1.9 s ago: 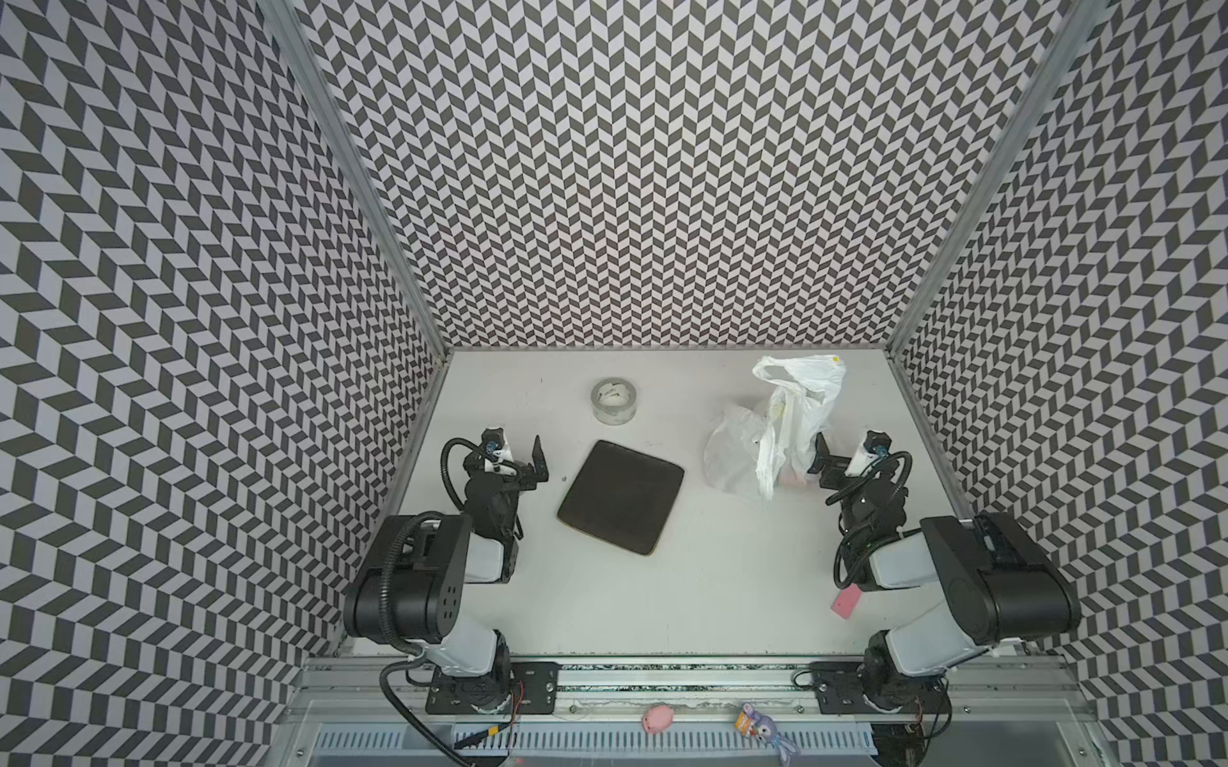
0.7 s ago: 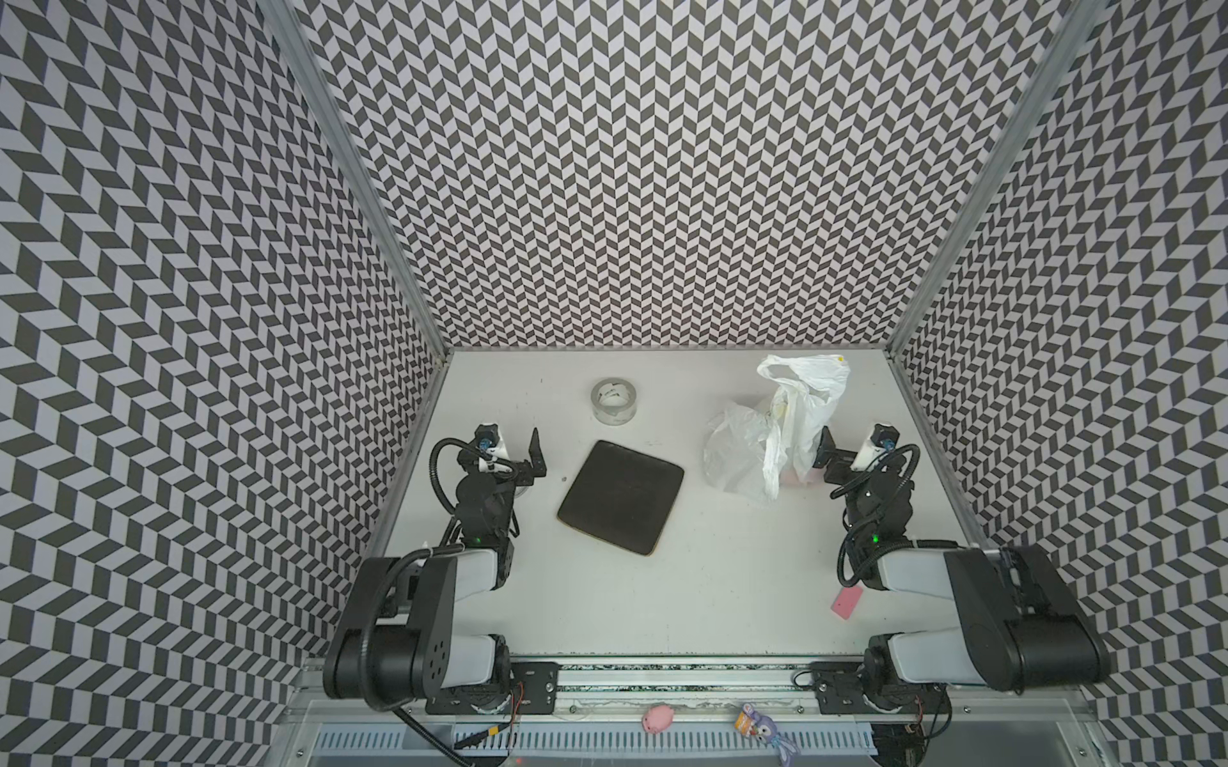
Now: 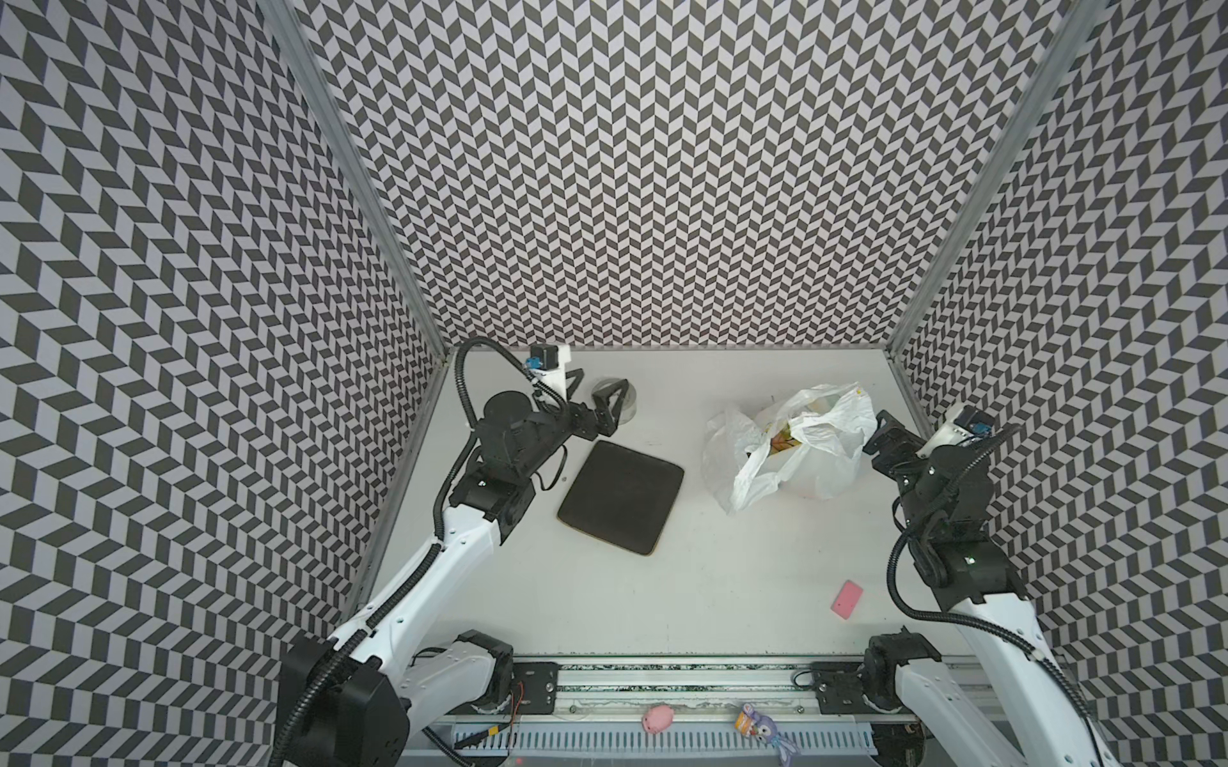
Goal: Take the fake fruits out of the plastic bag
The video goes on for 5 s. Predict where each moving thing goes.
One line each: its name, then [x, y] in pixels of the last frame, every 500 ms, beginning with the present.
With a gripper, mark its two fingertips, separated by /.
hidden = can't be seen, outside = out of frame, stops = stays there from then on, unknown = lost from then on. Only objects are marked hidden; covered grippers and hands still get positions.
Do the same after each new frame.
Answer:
white plastic bag: [789, 447] [794, 445] [802, 449] [802, 456] [800, 457] [782, 436] [788, 418] [796, 421] [783, 434] [779, 440] [774, 447]
left gripper: [581, 372]/[627, 382] [697, 437]/[737, 474] [725, 466]/[731, 474] [728, 443]/[734, 449] [727, 431]/[733, 436] [708, 380]/[714, 384] [720, 324]/[725, 328] [737, 321]/[742, 325] [724, 359]/[728, 362] [711, 378]/[716, 382] [698, 397]/[704, 401]
right gripper: [881, 410]/[869, 439] [888, 420]/[873, 451] [908, 410]/[890, 445] [883, 427]/[885, 460] [864, 459]/[873, 483] [847, 449]/[855, 461] [852, 386]/[859, 407] [848, 385]/[860, 416] [817, 443]/[834, 471] [796, 423]/[814, 451] [776, 403]/[793, 430]

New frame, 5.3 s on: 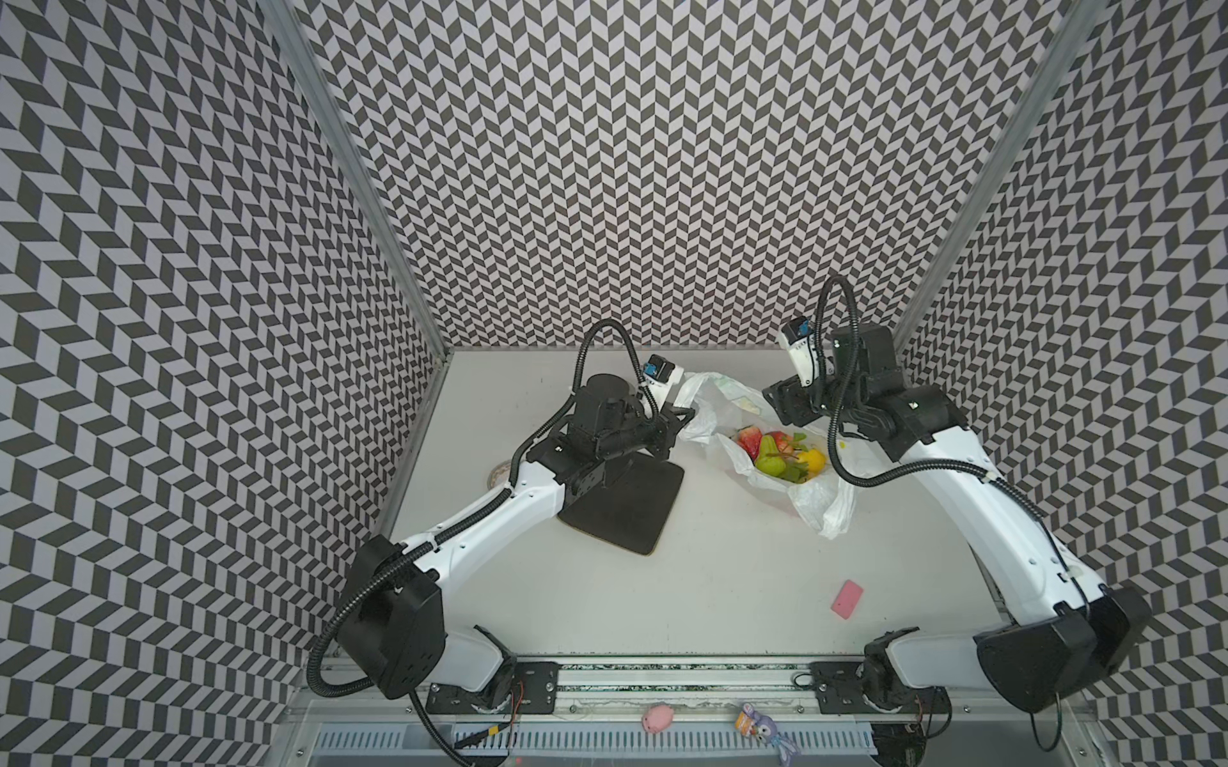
white plastic bag: [771, 451] [771, 454] [773, 456] [773, 451] [773, 444] [772, 440] [767, 445] [762, 450] [758, 458] [751, 464] [750, 469]
left gripper: [691, 408]/[697, 412] [691, 408]/[695, 412] [671, 396]/[704, 415] [672, 407]/[712, 427] [680, 425]/[719, 440] [688, 435]/[724, 446] [692, 417]/[719, 426] [697, 399]/[714, 405] [681, 407]/[701, 414] [678, 430]/[710, 444] [705, 442]/[733, 460]
right gripper: [764, 391]/[781, 418] [759, 410]/[778, 435] [764, 410]/[776, 439] [771, 392]/[780, 416] [779, 373]/[786, 387] [784, 358]/[790, 367] [782, 367]/[786, 383] [780, 376]/[782, 398] [773, 390]/[781, 417] [754, 404]/[771, 433] [744, 412]/[764, 439]

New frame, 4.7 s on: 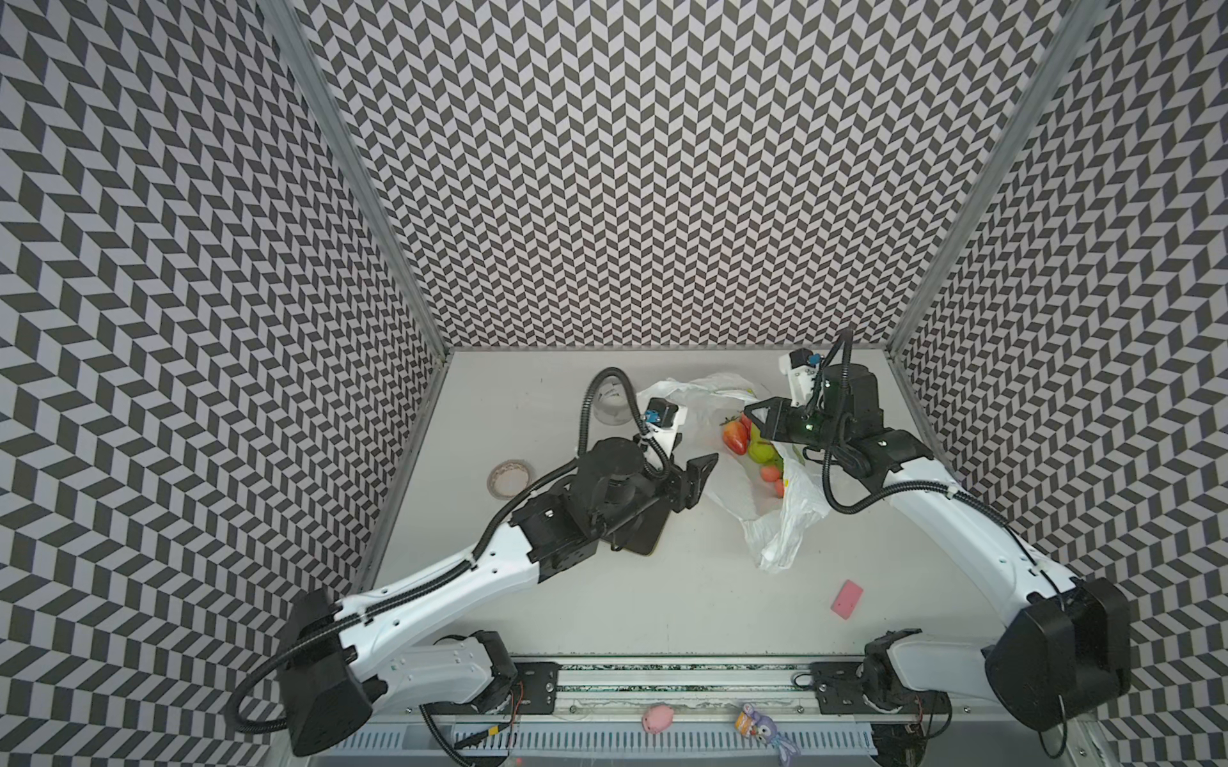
green fake pear: [762, 449] [762, 451] hidden hidden hidden hidden hidden [792, 465] [791, 466] [791, 468] hidden
yellow fake lemon: hidden hidden hidden hidden [829, 489] [834, 488] [838, 487] hidden hidden [802, 474] hidden
left gripper: [683, 437]/[719, 456] [719, 445]/[743, 463] [737, 443]/[755, 460] [744, 433]/[760, 450] [751, 424]/[765, 439] [751, 418]/[765, 434] [740, 411]/[756, 426] [720, 407]/[743, 420] [697, 426]/[727, 444] [706, 484]/[729, 509] [763, 564]/[776, 585]
right gripper: [744, 408]/[764, 437] [743, 414]/[765, 440] [743, 418]/[764, 442] [745, 421]/[760, 444] [746, 424]/[757, 446] [754, 421]/[763, 444] [770, 425]/[773, 449] [779, 433]/[781, 460] [764, 426]/[777, 460] [755, 436]/[771, 469] [766, 463]/[779, 491]

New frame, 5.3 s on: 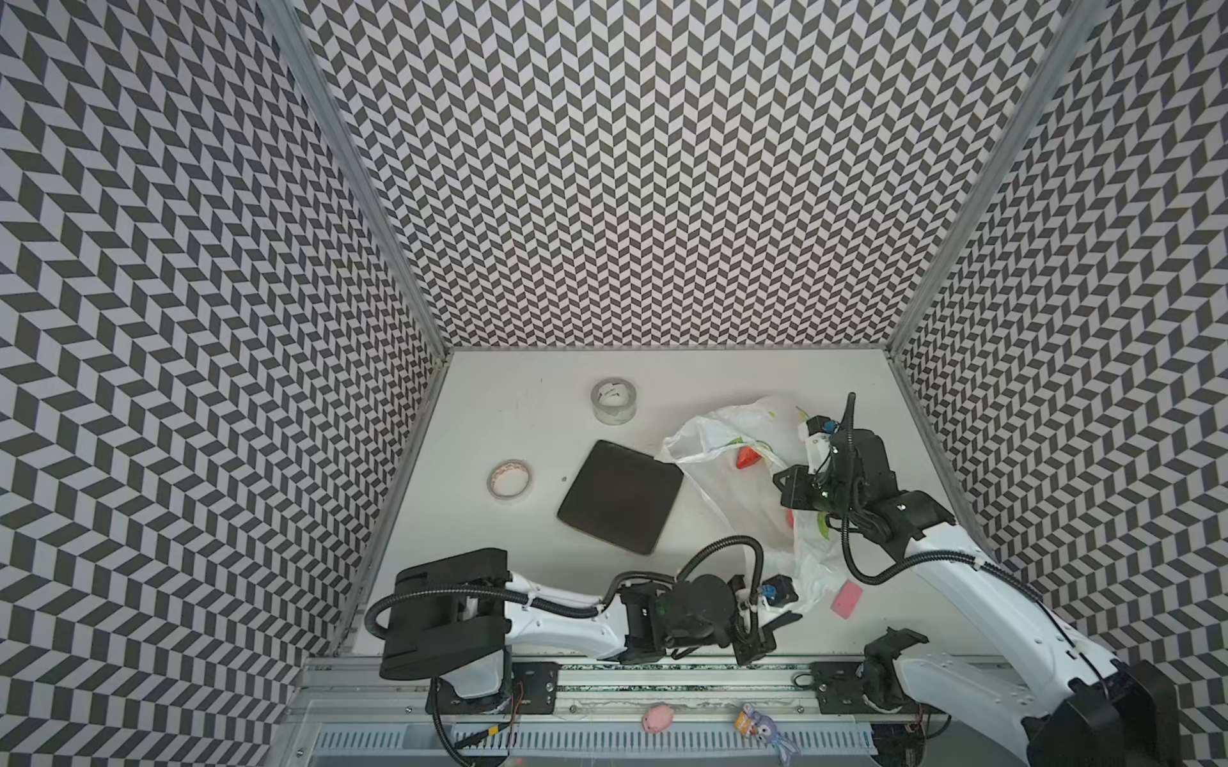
white plastic bag: [760, 491] [766, 505] [771, 512] [771, 512] [766, 508] [758, 505] [747, 510] [743, 518] [741, 514] [744, 505] [752, 502]
fake peach: [791, 518] [794, 520] hidden hidden hidden hidden [770, 530] stops
left gripper: [792, 608]/[802, 617] [771, 569]/[795, 597] [732, 512]/[767, 538] [729, 497]/[760, 512] [744, 494]/[768, 508] [749, 489]/[769, 503] [739, 481]/[757, 496] [735, 474]/[750, 490] [744, 469]/[759, 484] [749, 467]/[763, 483] [736, 468]/[752, 487]
right gripper: [773, 477]/[783, 502] [779, 479]/[787, 507] [774, 468]/[790, 501] [768, 456]/[790, 491] [765, 442]/[789, 478] [765, 435]/[792, 473] [767, 455]/[795, 495] [765, 485]/[795, 525] [764, 492]/[796, 530] [766, 491]/[797, 530] [777, 482]/[800, 523]

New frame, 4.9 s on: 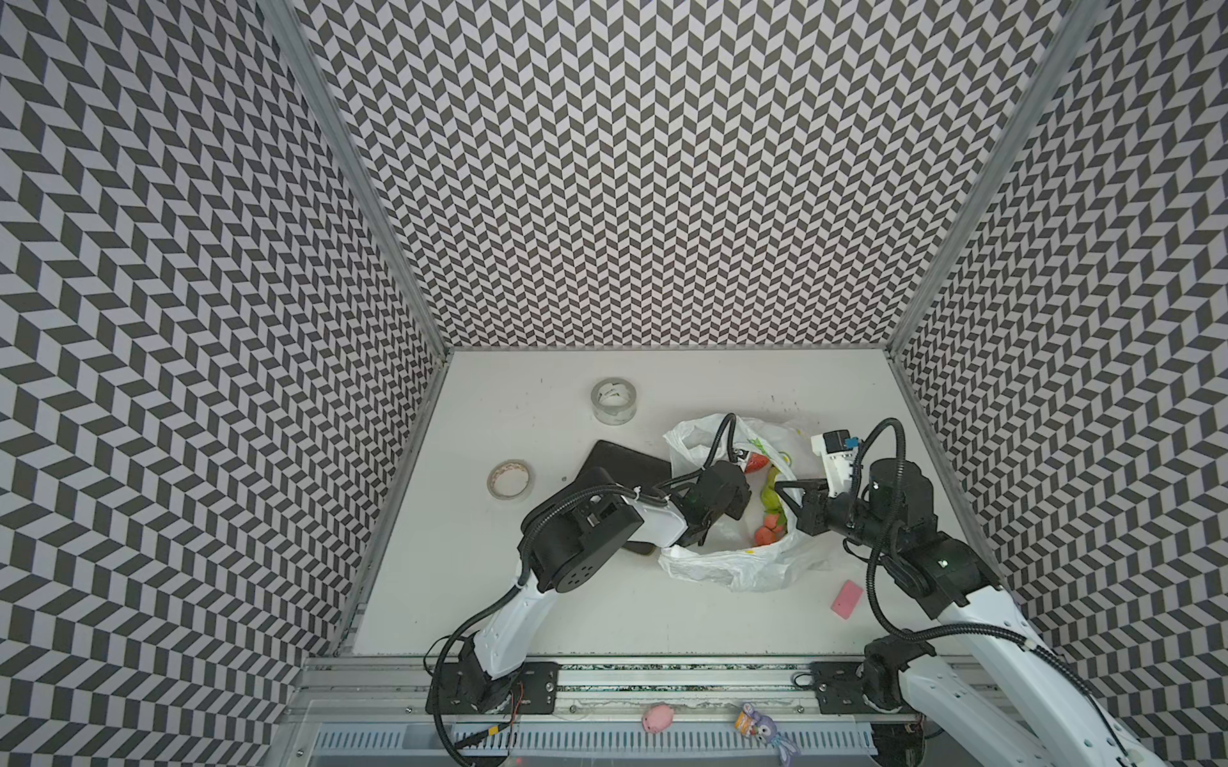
white plastic bag: [750, 502] [755, 502] [756, 502] [752, 502] [755, 522] [771, 523] stops
fake peach: [764, 537] [769, 535] [771, 535] [771, 535] [776, 543] [787, 552] [785, 549] [786, 552] [785, 548] stops
left gripper: [739, 470]/[754, 489] [721, 467]/[741, 483] [700, 468]/[725, 481] [693, 479]/[723, 500] [707, 541]/[734, 564] [692, 518]/[727, 537] [691, 523]/[724, 541] [722, 500]/[734, 517] [733, 508]/[746, 525] [721, 482]/[732, 495] [719, 473]/[731, 484]
right gripper: [775, 483]/[800, 523] [781, 480]/[801, 520] [787, 477]/[804, 518] [781, 479]/[802, 522] [788, 526]/[802, 553] [828, 510]/[830, 537] [810, 487]/[816, 518] [811, 480]/[821, 519] [808, 476]/[819, 514] [810, 472]/[821, 512] [800, 471]/[815, 506]

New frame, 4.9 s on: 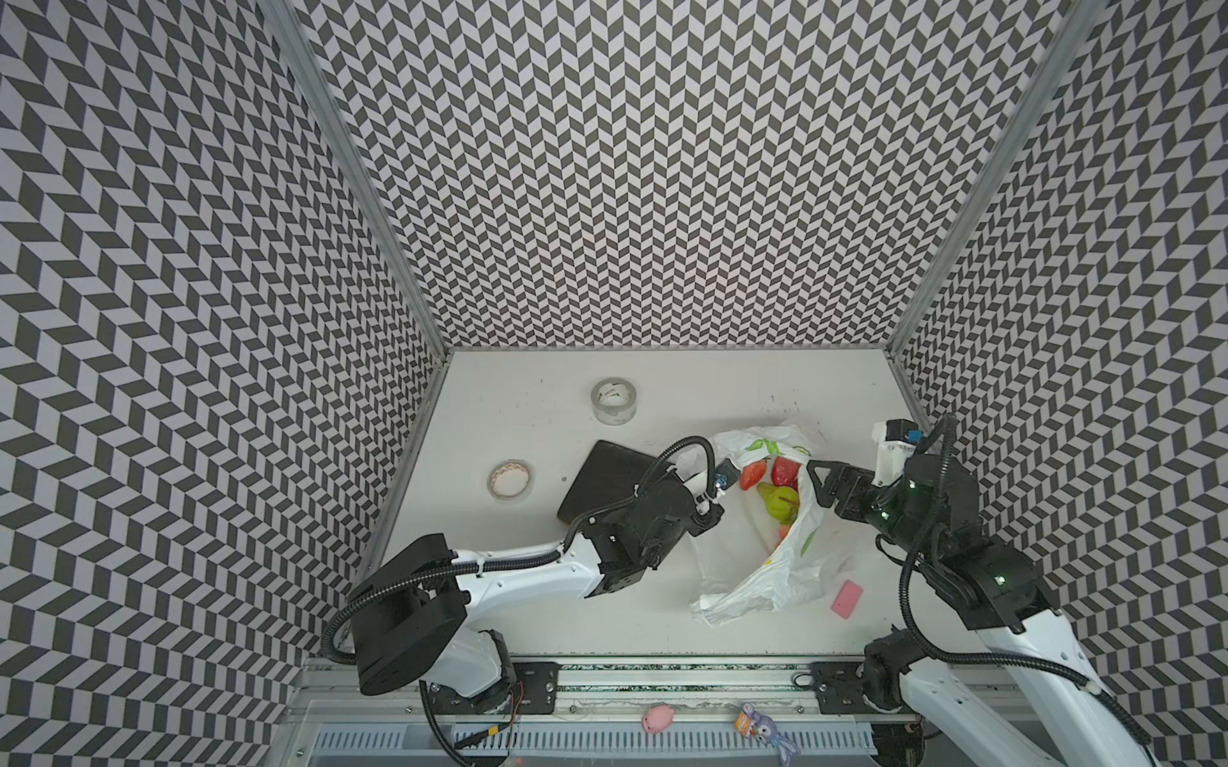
white plastic bag: [771, 520] [769, 520] [768, 486] [771, 447] [771, 458] [764, 476] [769, 484] stops
green fake pear: [779, 502] [777, 500] [773, 491] [757, 462] [755, 461] [756, 464] [758, 464] [760, 464] [756, 462] [756, 462] hidden
red fake strawberry: [752, 474] [752, 472] [751, 467] [746, 433] [740, 435] [737, 439] [732, 446] [726, 453] stops
fake peach: [779, 543] hidden hidden hidden [775, 508] [775, 506] [782, 502] [786, 497] hidden hidden hidden
left gripper: [719, 477]/[731, 489] [719, 460]/[729, 472] [720, 427]/[728, 434] [724, 409]/[732, 414] [724, 438]/[730, 444] [723, 451]/[729, 456] stops
right gripper: [806, 462]/[819, 500] [783, 497]/[804, 520] [802, 462]/[807, 482] [816, 400]/[812, 427] [838, 405]/[842, 440] [766, 435]/[796, 476] [761, 478]/[785, 515] [753, 511]/[770, 545] [741, 497]/[748, 530] [732, 468]/[728, 490] [731, 445]/[730, 471]

